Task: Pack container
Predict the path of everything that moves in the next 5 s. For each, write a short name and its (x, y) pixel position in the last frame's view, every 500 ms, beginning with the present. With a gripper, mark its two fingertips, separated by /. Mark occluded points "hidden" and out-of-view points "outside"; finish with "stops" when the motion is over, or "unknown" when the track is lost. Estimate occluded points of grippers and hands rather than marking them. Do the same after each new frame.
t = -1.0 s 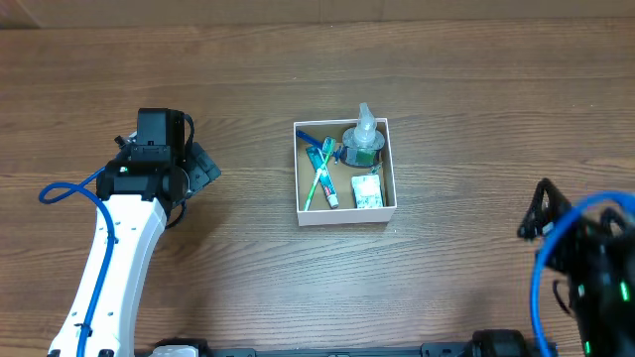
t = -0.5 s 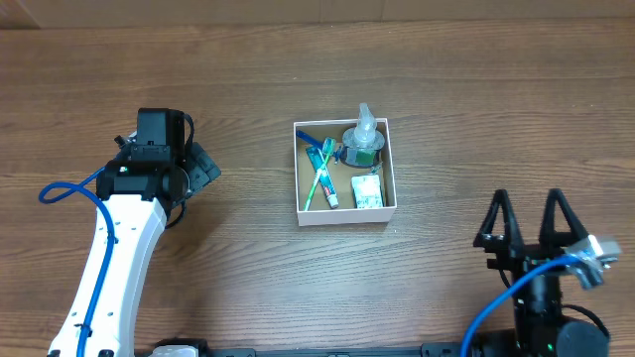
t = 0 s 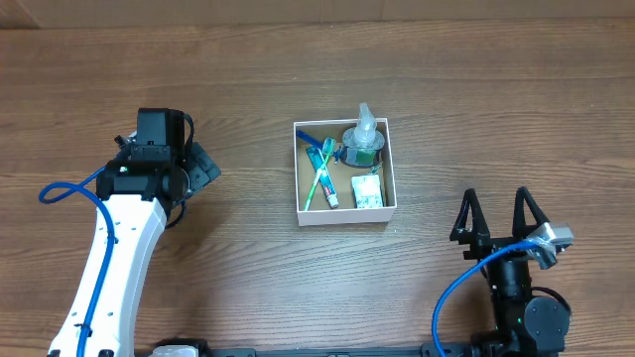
robot's left gripper: (159, 199)/(201, 167) (159, 199)/(201, 167) (159, 199)/(201, 167) (158, 199)/(200, 166) (97, 223)/(142, 186) (88, 313)/(131, 284) (101, 335)/(144, 306) (118, 226)/(168, 208) (161, 211)/(218, 213) (157, 212)/(213, 211) (155, 213)/(211, 210)
robot's right gripper: (466, 191)/(517, 190) (452, 202)/(501, 202) stops

